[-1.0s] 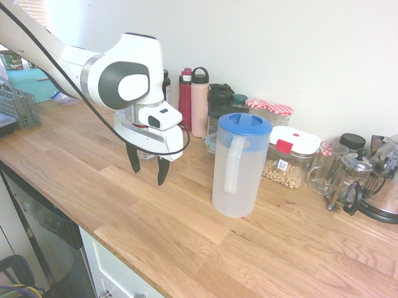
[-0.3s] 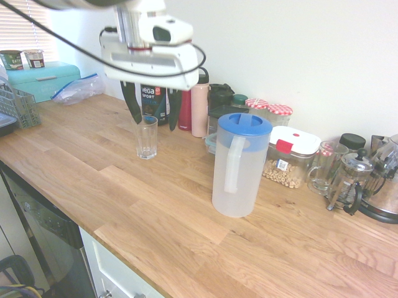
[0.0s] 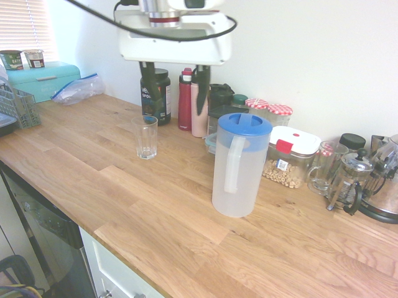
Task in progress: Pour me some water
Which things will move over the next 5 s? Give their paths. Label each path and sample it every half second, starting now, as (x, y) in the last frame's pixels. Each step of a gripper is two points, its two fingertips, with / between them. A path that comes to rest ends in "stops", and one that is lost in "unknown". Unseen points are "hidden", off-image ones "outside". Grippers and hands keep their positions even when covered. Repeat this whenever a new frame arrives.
translucent pitcher with blue lid: (240, 165) (240, 165) (240, 165) (240, 165) (240, 165) (236, 163) (227, 153) (186, 119) (174, 120) (162, 121) (157, 125)
gripper: (207, 112)/(170, 108) (255, 146)/(215, 141) (253, 157)/(218, 151) (249, 162)/(218, 157) (238, 164)/(221, 161) (230, 162)/(226, 161) (221, 143)/(217, 143) (175, 108)/(171, 108) (152, 102)/(149, 102) (155, 97)/(151, 98) (153, 97)/(149, 98)

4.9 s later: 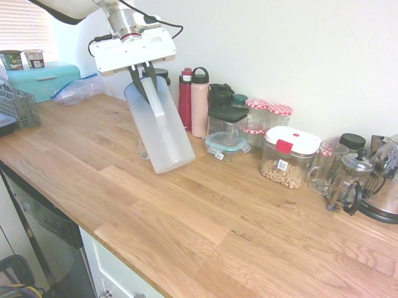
translucent pitcher with blue lid: (158, 124) (155, 126) (159, 126) (162, 129) (161, 118) (174, 119) (199, 130) (223, 141) (238, 155) (249, 168) (254, 171)
gripper: (153, 96)/(150, 97) (147, 96)/(144, 97) (148, 95)/(146, 96) (152, 97)/(149, 99) (152, 95)/(149, 96) (163, 85)/(160, 86) (202, 112)/(198, 113) (207, 139)/(204, 138) (226, 152)/(223, 150) (230, 163)/(227, 162) (234, 163)/(231, 162)

